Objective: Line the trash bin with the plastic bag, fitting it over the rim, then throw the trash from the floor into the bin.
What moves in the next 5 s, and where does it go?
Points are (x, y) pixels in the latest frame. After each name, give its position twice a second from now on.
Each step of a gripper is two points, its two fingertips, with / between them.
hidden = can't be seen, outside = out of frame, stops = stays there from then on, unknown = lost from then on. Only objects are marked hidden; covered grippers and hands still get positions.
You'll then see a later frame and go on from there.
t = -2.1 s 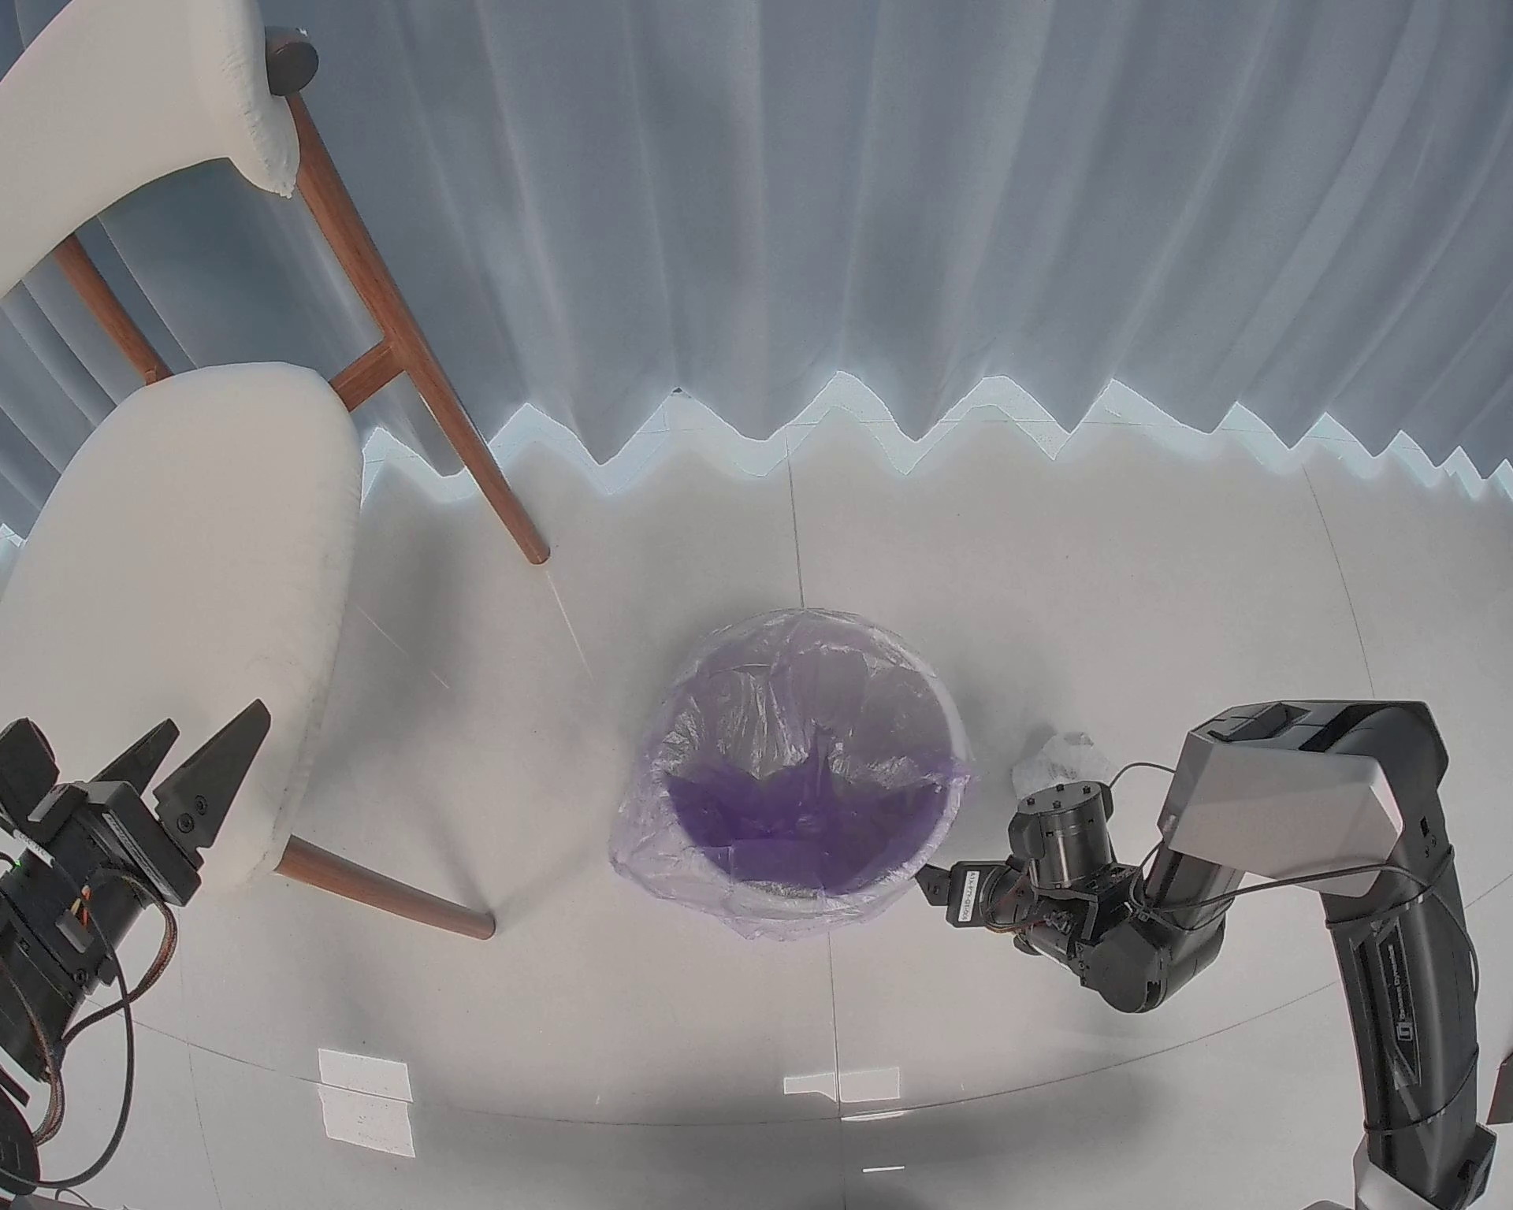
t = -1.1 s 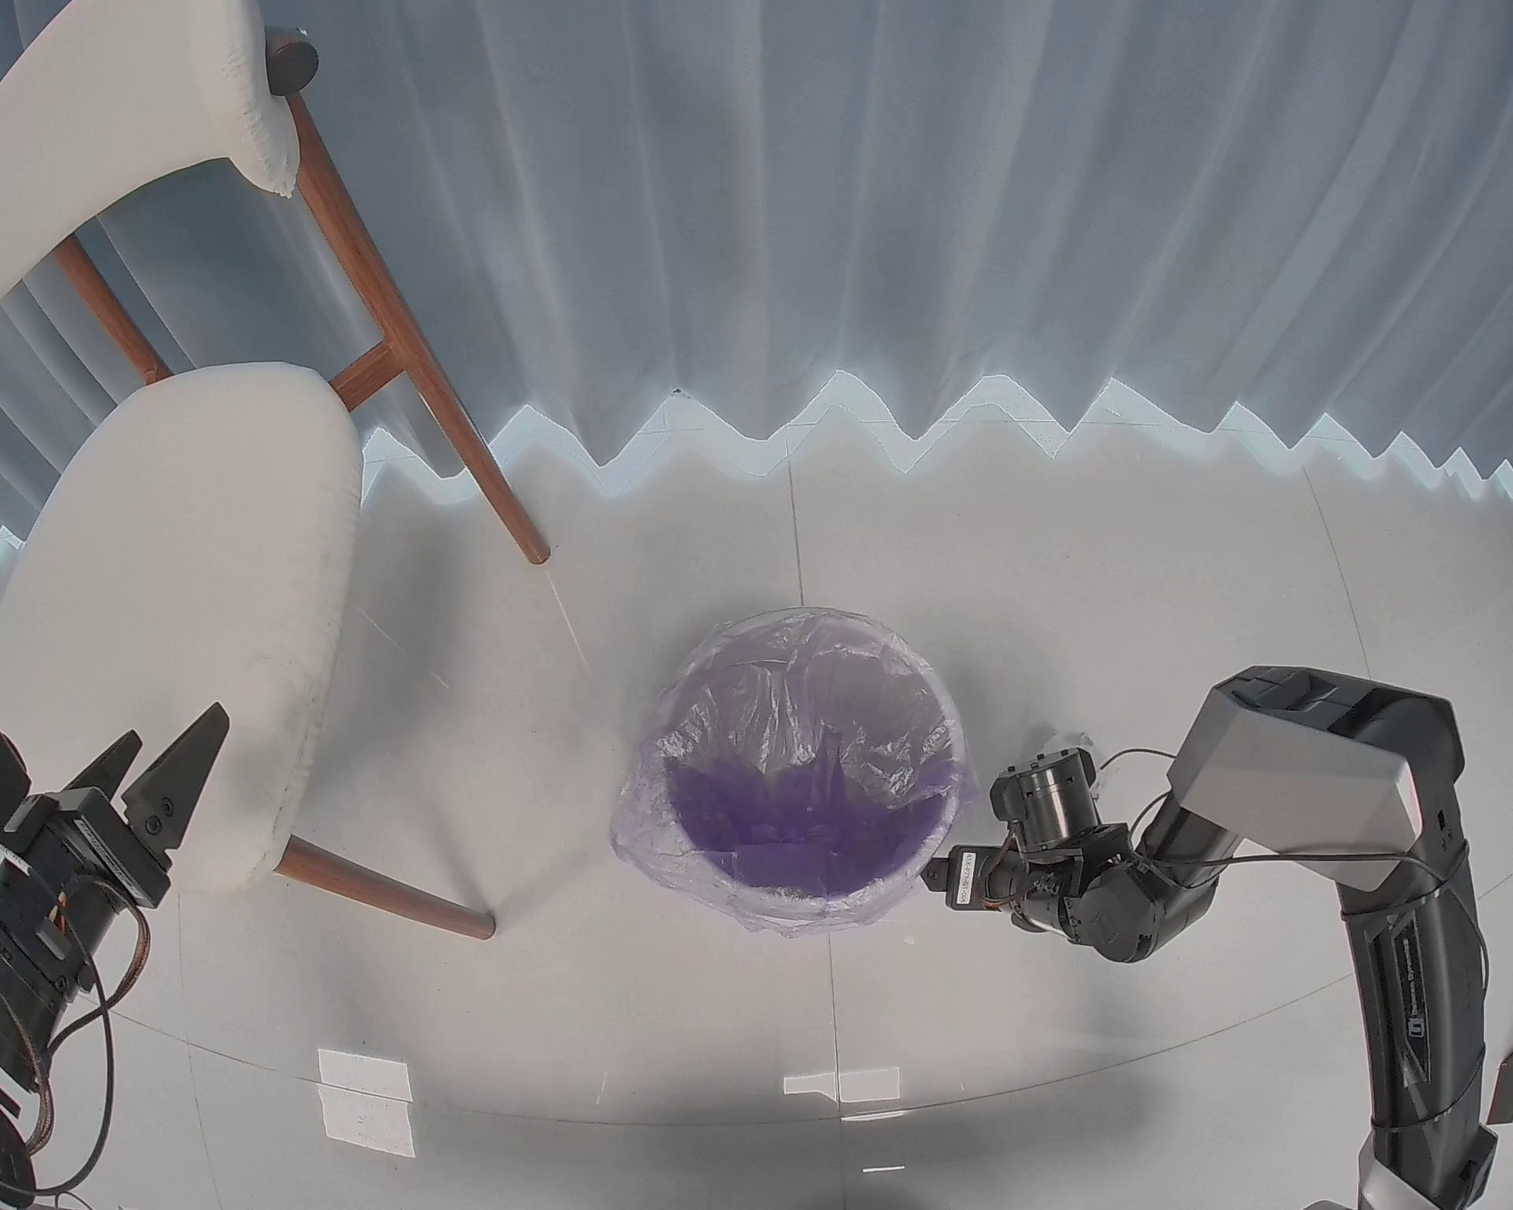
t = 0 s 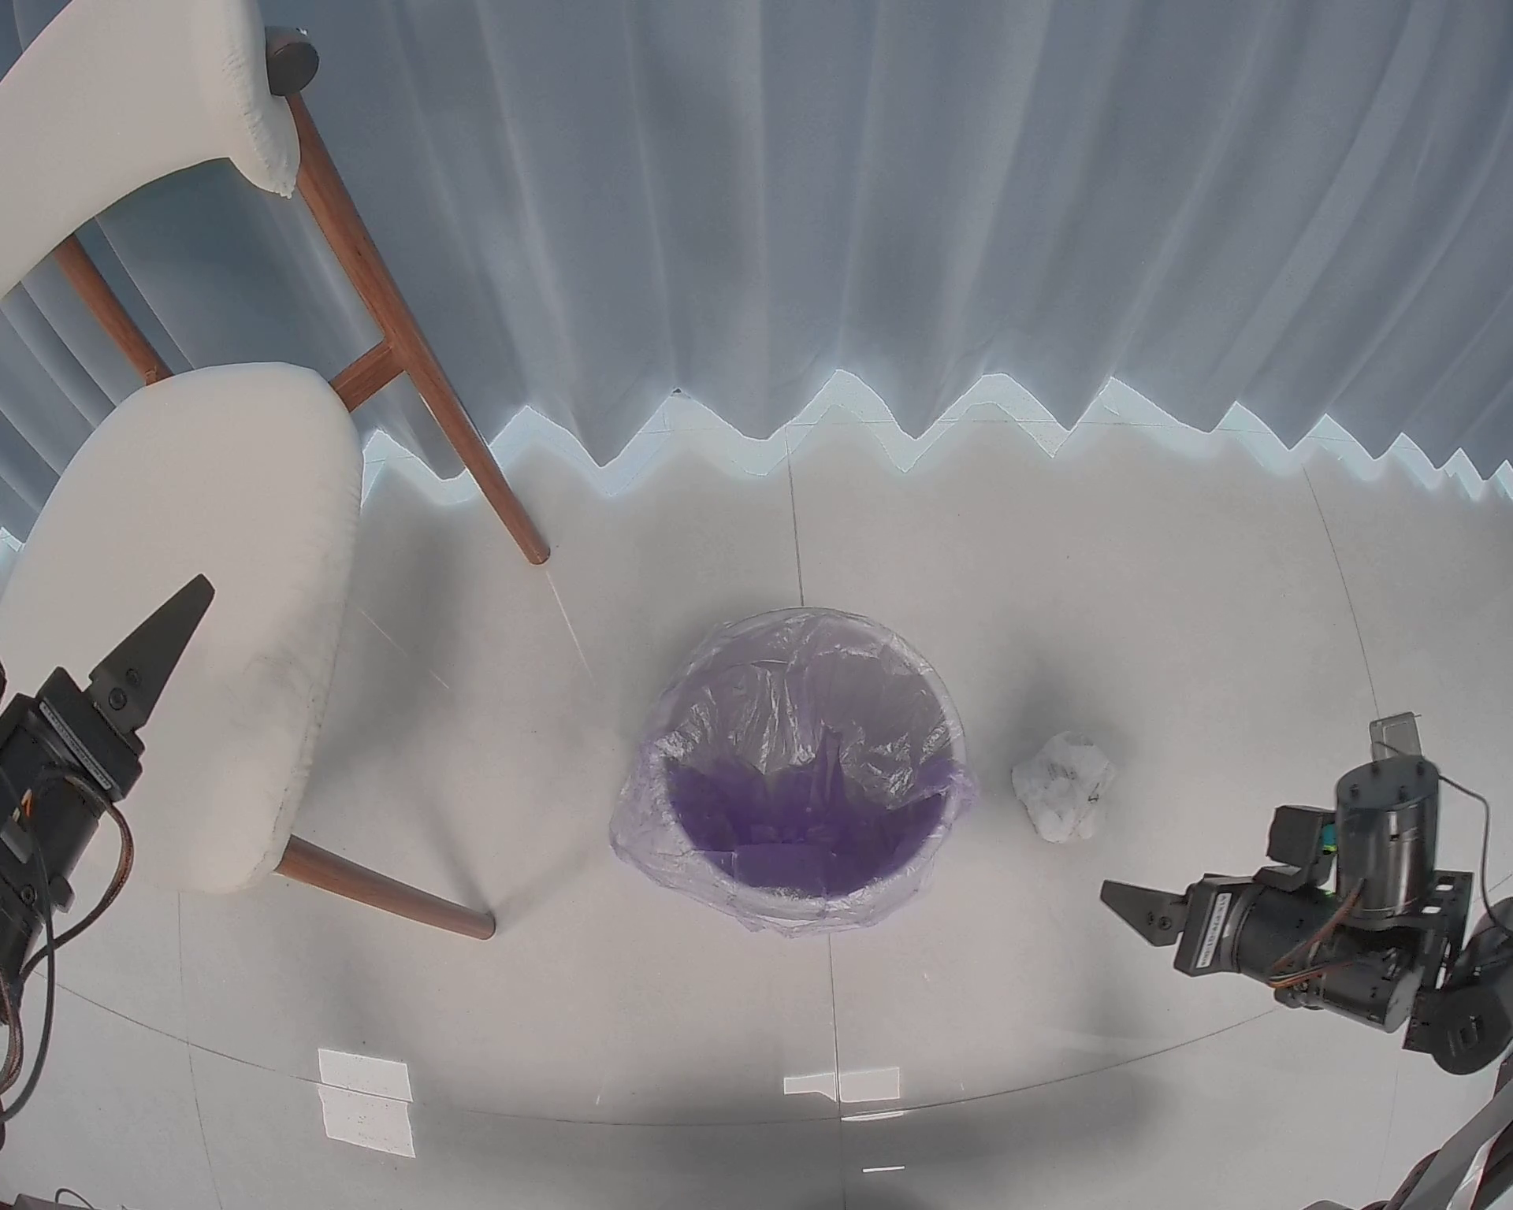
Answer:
purple plastic bag: (797, 773) (797, 773) (797, 773) (797, 773) (797, 773) (823, 776) (858, 799) (843, 787) (818, 807) (797, 831) (797, 829)
round trash bin: (806, 766) (806, 766) (806, 766) (806, 766) (806, 766) (830, 770) (859, 783) (849, 786) (824, 813) (802, 838) (804, 834)
robot's left gripper: (148, 651)/(210, 591) (410, 748)/(513, 703) (585, 841)/(695, 743) (687, 924)/(800, 843) (713, 918)/(816, 840) (758, 907)/(790, 884) (736, 885)/(749, 877) (697, 797)/(713, 796) (680, 754)/(693, 761) (699, 753)/(710, 761) (658, 706)/(748, 769)
robot's right gripper: (1107, 898)/(1204, 892) (1239, 843)/(1314, 850) (1310, 849)/(1382, 849) (1329, 842)/(1402, 834) (1330, 843)/(1403, 833) (1330, 846)/(1404, 836) (1327, 853)/(1401, 843) (1320, 867)/(1395, 855) (1311, 880)/(1387, 864) (1311, 886)/(1386, 868) (1307, 897)/(1383, 879)

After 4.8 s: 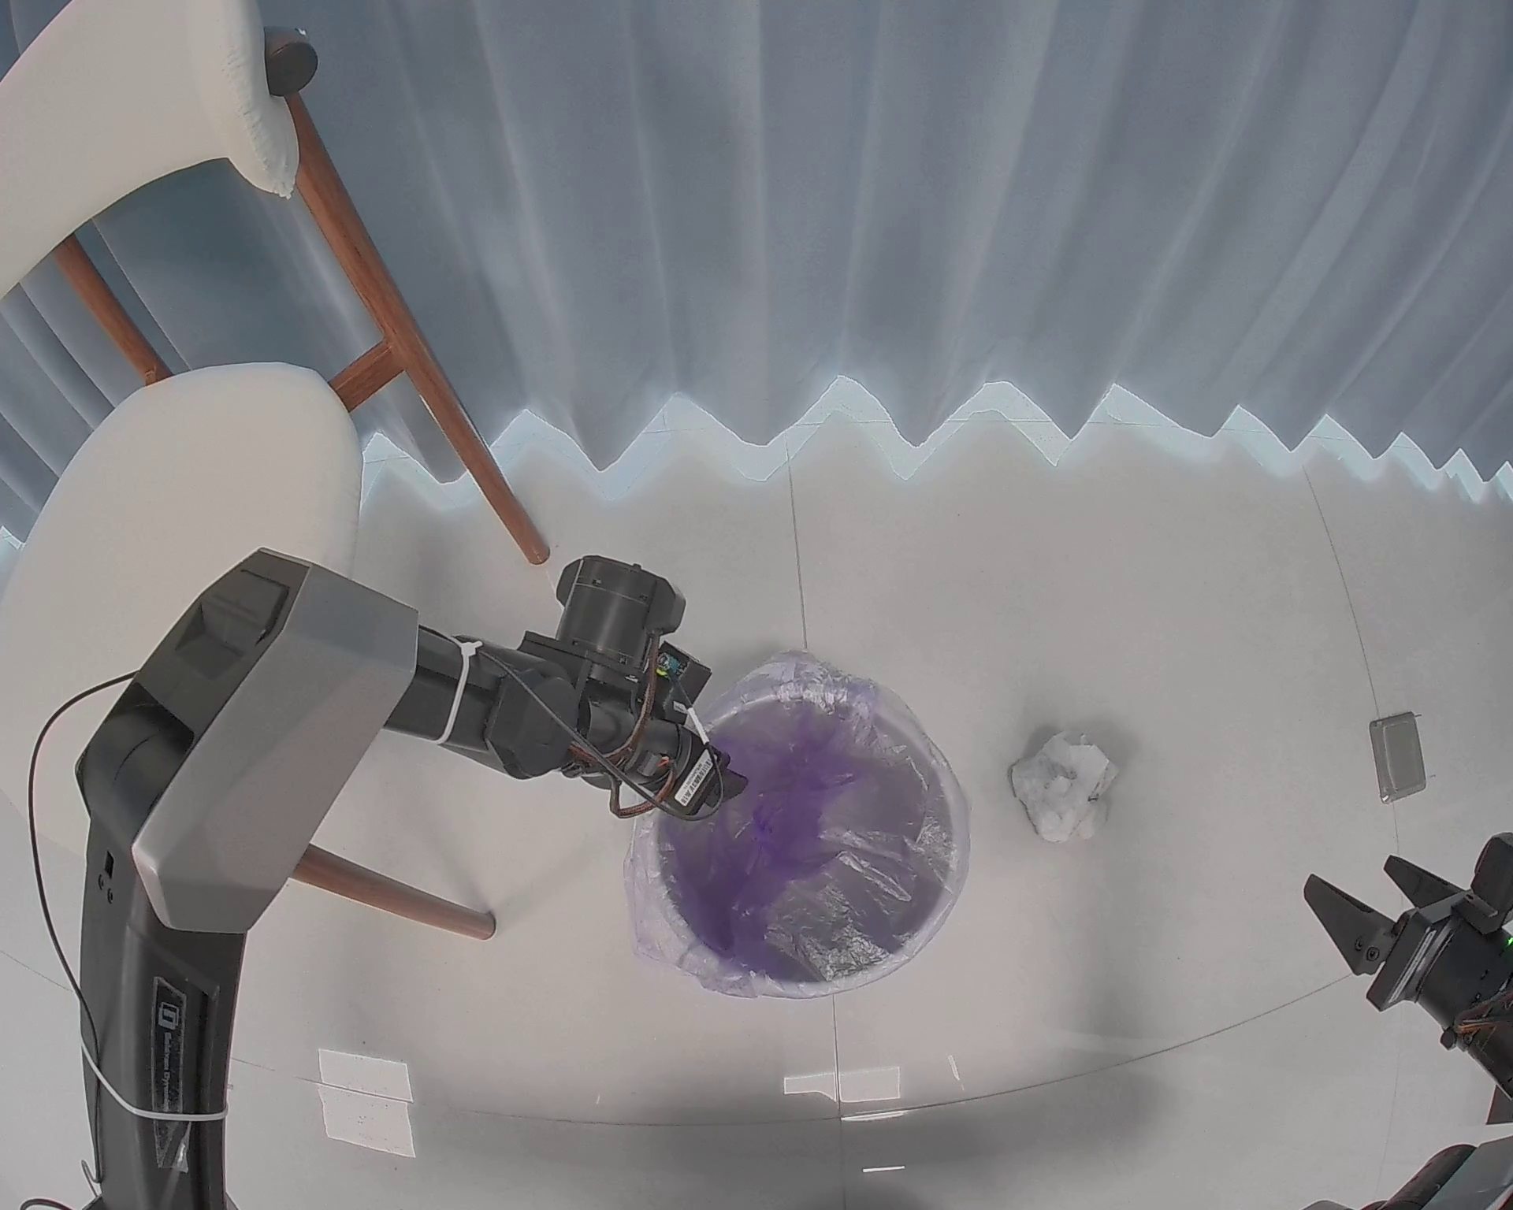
robot's left gripper: (662, 730)/(739, 785) (653, 654)/(753, 721) (518, 675)/(638, 739) (243, 584)/(358, 593) (101, 756)/(196, 780) (99, 868)/(198, 921) (119, 996)/(225, 1068) (108, 1030)/(216, 1110) (120, 1042)/(235, 1125) (124, 1039)/(239, 1122) (146, 1048)/(262, 1145)
robot's right gripper: (1309, 893)/(1384, 874) (1304, 900)/(1380, 883) (1235, 843)/(1312, 854) (1093, 852)/(1173, 846) (1026, 934)/(1105, 899) (946, 927)/(1023, 884) (920, 919)/(999, 880) (917, 872)/(1000, 842) (930, 867)/(1016, 845) (945, 904)/(1017, 853) (969, 913)/(1014, 824)

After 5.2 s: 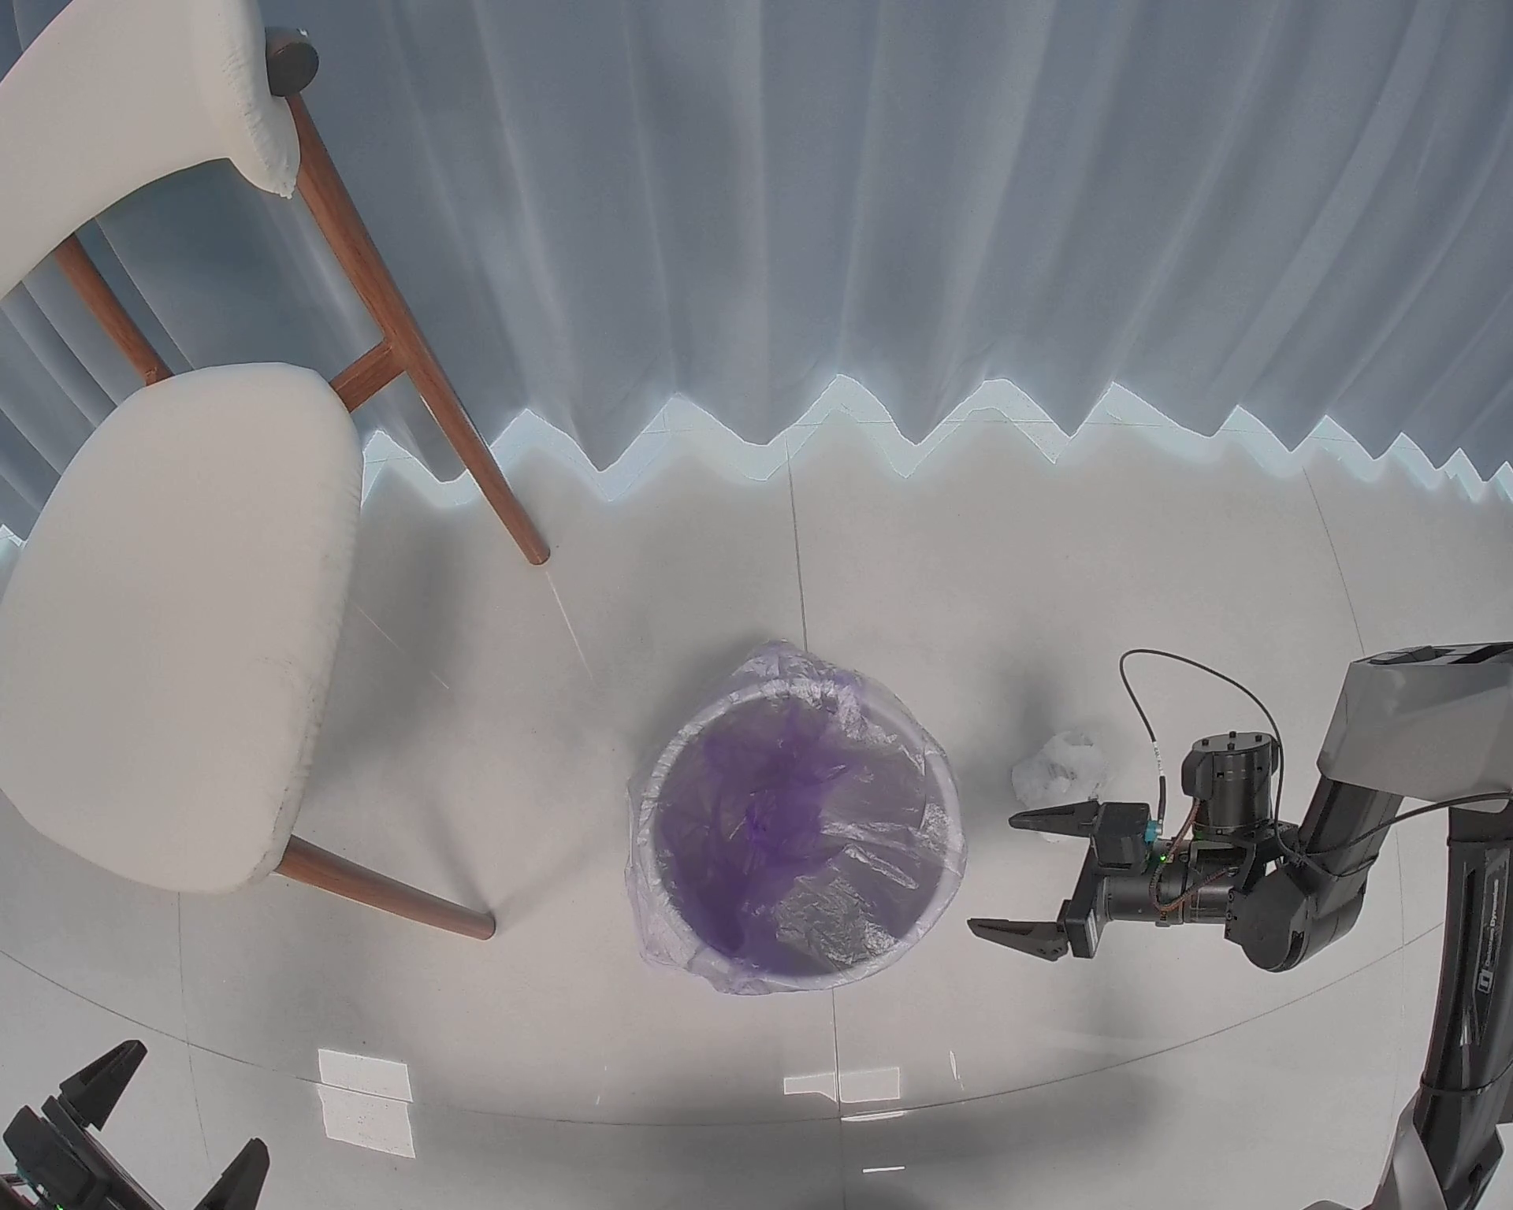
purple plastic bag: (794, 820) (794, 820) (785, 812) (771, 797) (771, 792) (771, 792) (765, 789) (756, 784) stops
round trash bin: (799, 829) (799, 829) (790, 819) (774, 801) (773, 796) (773, 796) (768, 793) (760, 787) stops
robot's right gripper: (975, 930)/(1012, 833) (949, 936)/(984, 842) (892, 957)/(931, 865) (864, 920)/(906, 851) (893, 913)/(896, 907) (923, 924)/(927, 918) (922, 899)/(981, 831) (883, 868)/(937, 798) (883, 844)/(886, 839) (899, 894)/(901, 889) (943, 893)/(968, 859)

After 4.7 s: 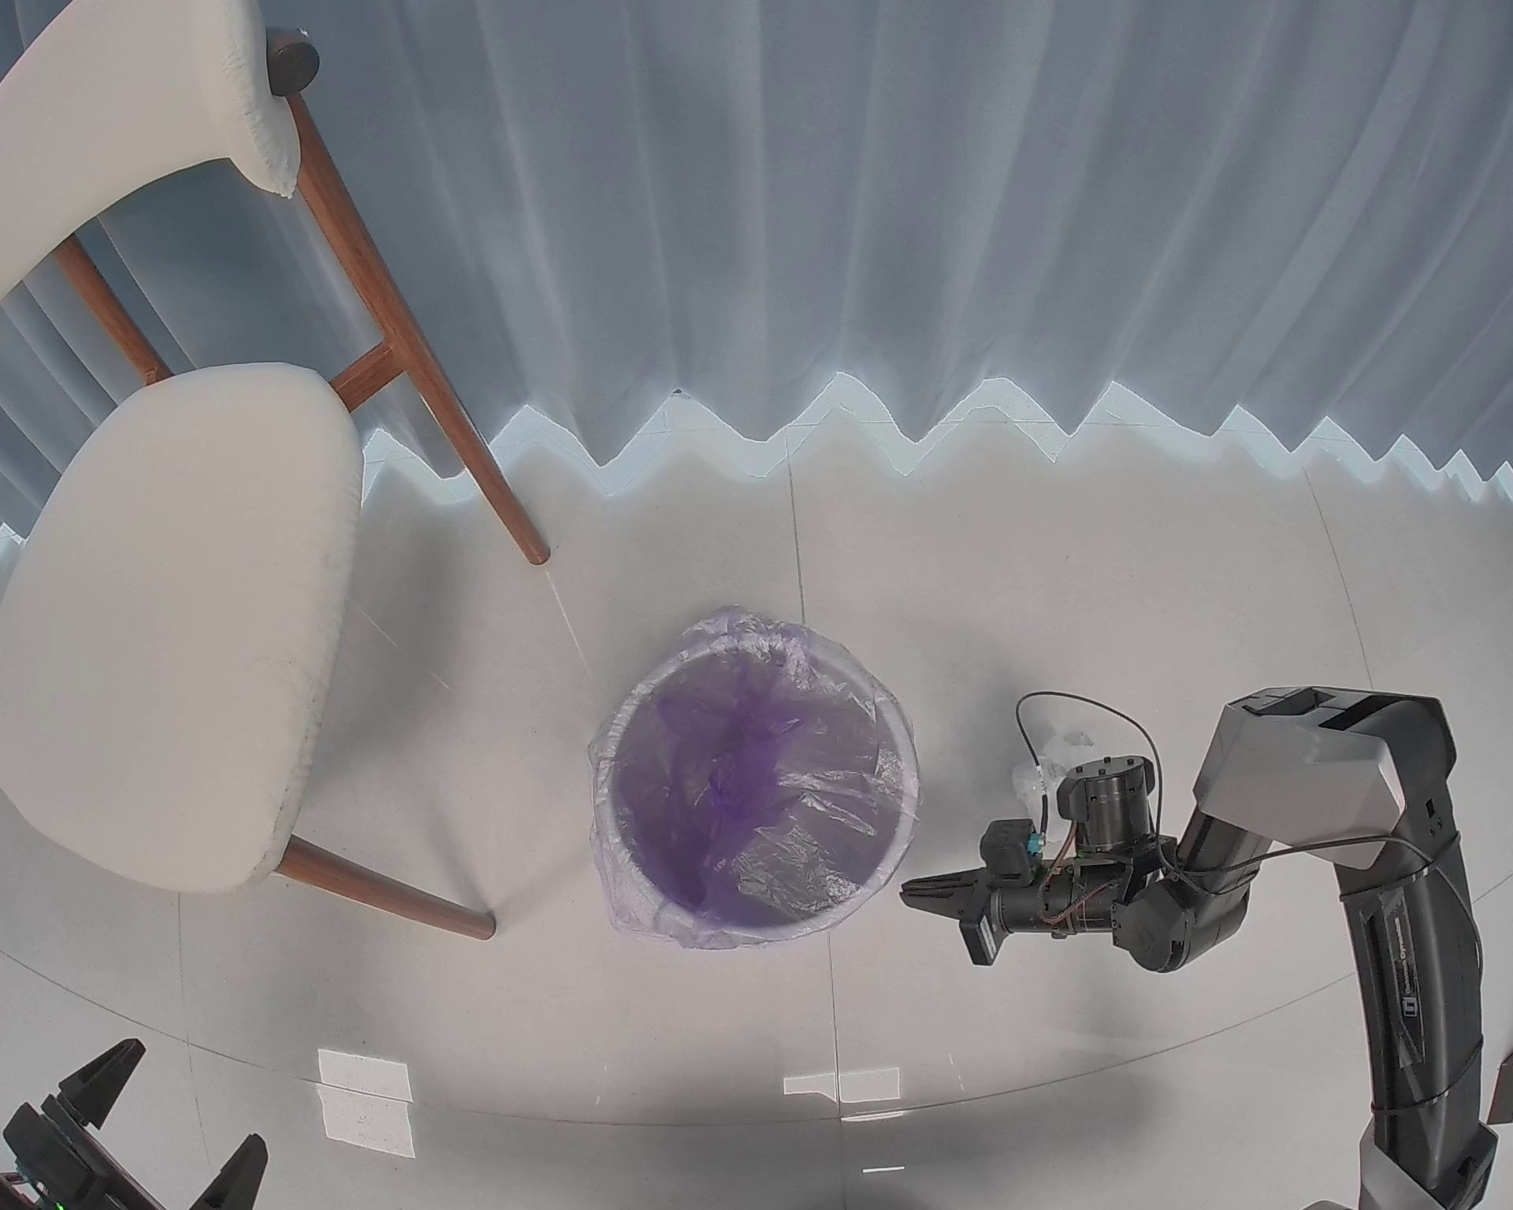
purple plastic bag: (752, 782) (752, 782) (741, 777) (722, 768) stops
round trash bin: (756, 785) (756, 785) (745, 779) (727, 770) stops
robot's right gripper: (907, 902)/(910, 897) (925, 878)/(972, 811) (863, 864)/(904, 790) (847, 847)/(848, 843) (853, 873)/(855, 869) (876, 871)/(879, 869) (890, 864)/(893, 862) (877, 882)/(940, 845) (974, 903)/(1042, 862) (1151, 730)/(1236, 734) (1240, 639)/(1322, 665)

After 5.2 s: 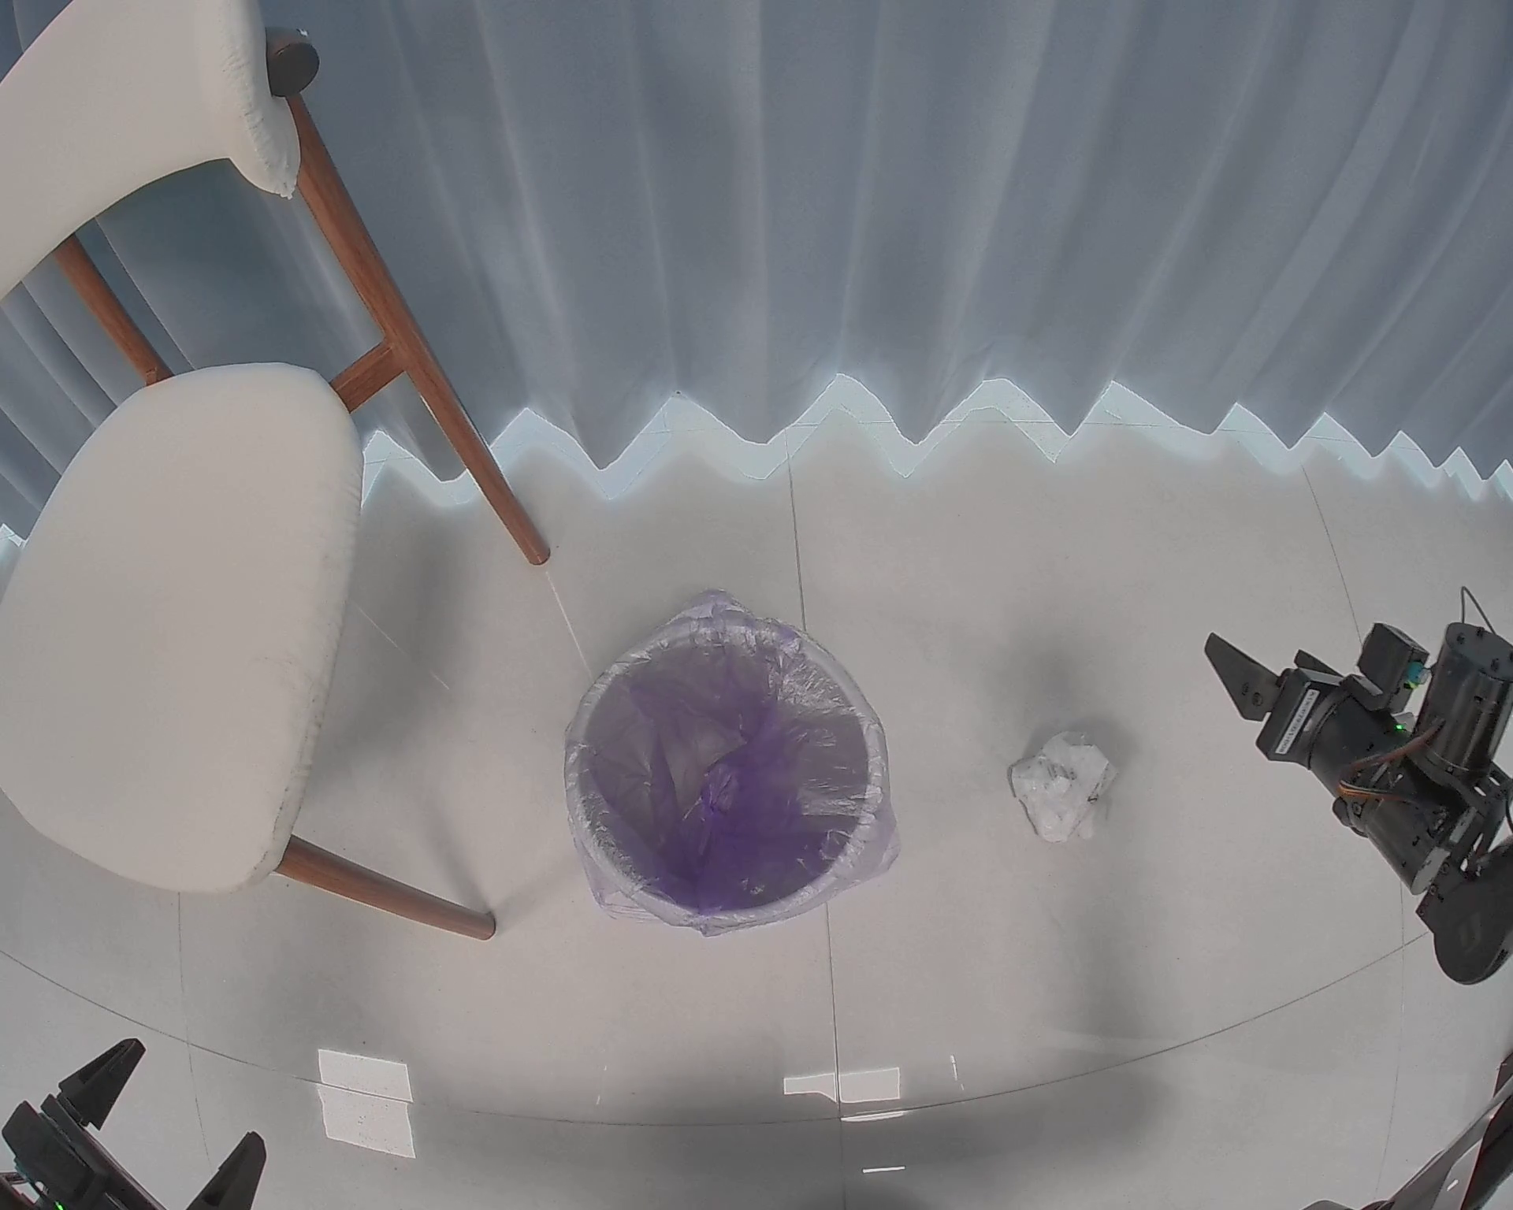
crumpled white paper: (1062, 785) (1062, 785) (1062, 785) (1062, 783) (1073, 763) (1074, 702) (945, 689) (817, 676) (734, 686) (717, 729) (706, 741)
robot's right gripper: (1209, 651)/(1293, 668) (1104, 696)/(1193, 700) (1074, 746)/(1158, 749) (1065, 767)/(1144, 769) (1095, 752)/(1102, 752) (1124, 666)/(1131, 666) (991, 607)/(1001, 602) (847, 614)/(857, 608) (759, 681)/(768, 675) (749, 725)/(757, 720) (740, 730)/(748, 726)

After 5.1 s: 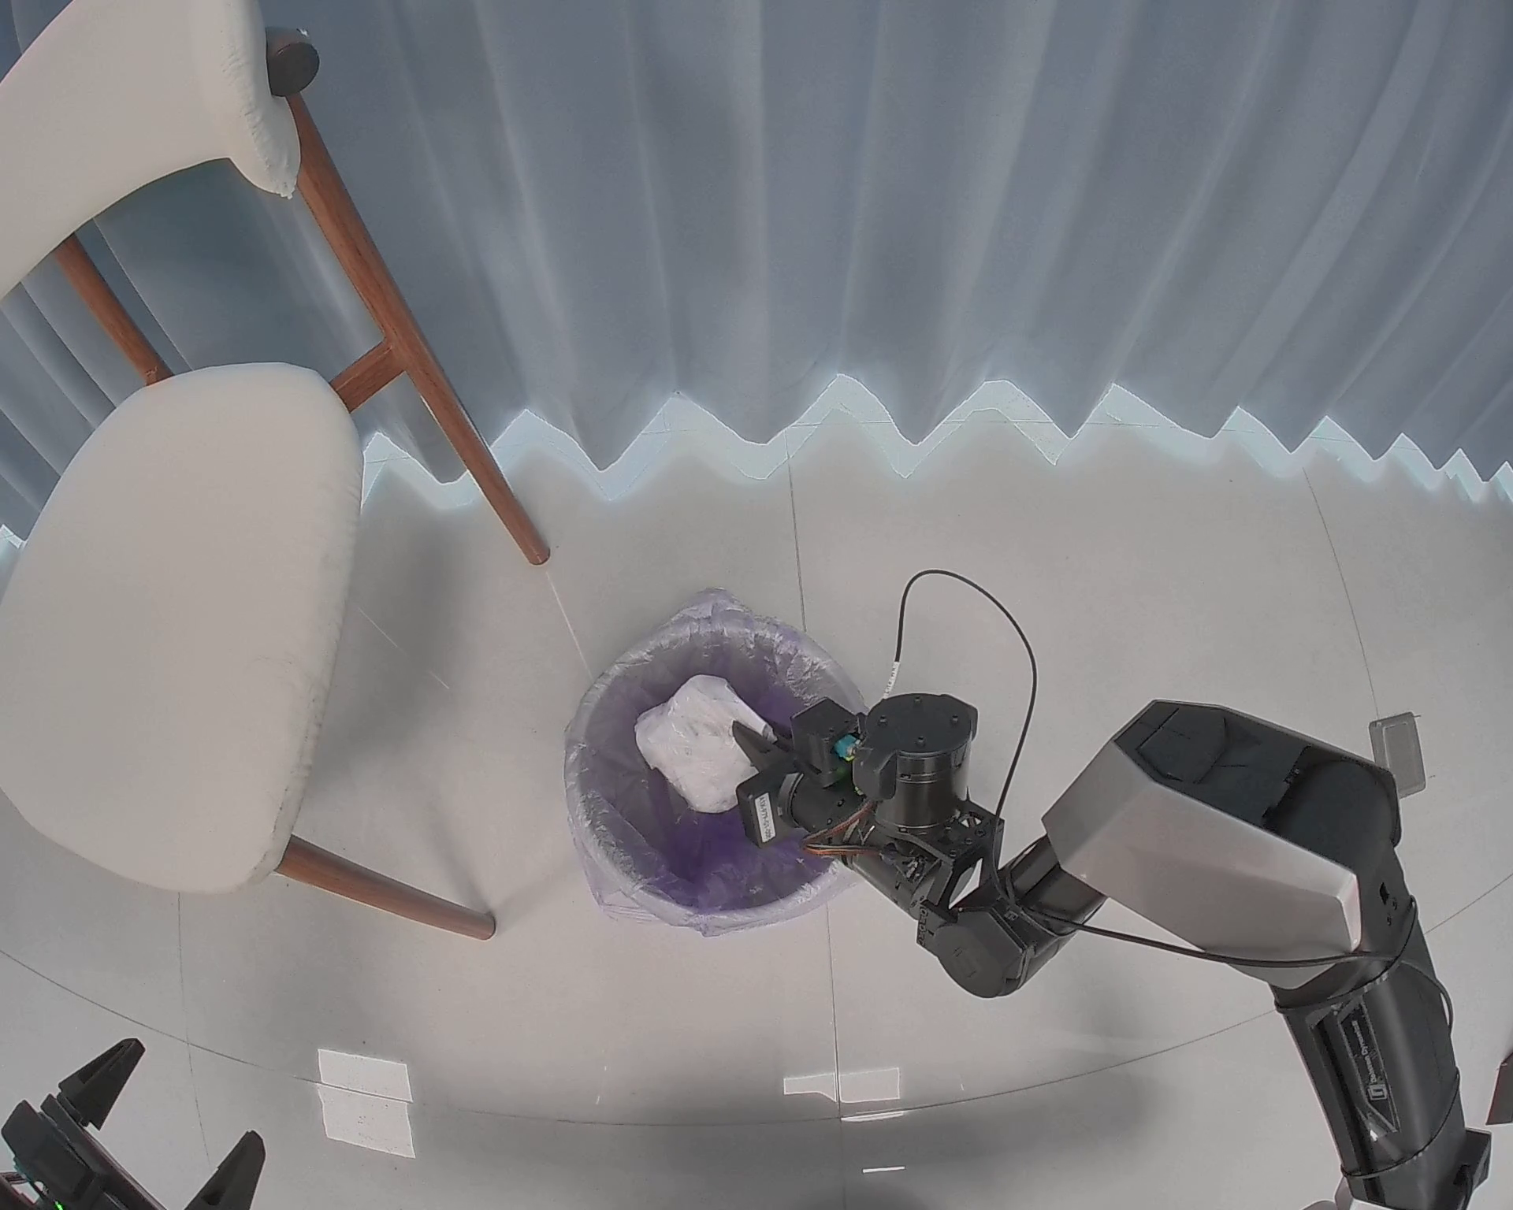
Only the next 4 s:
crumpled white paper: (704, 742) (721, 770) (738, 770) stops
robot's right gripper: (738, 734)/(746, 729) (703, 762)/(764, 727) (675, 744)/(779, 685) (792, 647)/(913, 587) (1190, 699)/(1293, 640) (1364, 883)/(1453, 811) (1408, 1023)/(1495, 938) (1389, 1047)/(1469, 971) (1399, 1041)/(1478, 968)

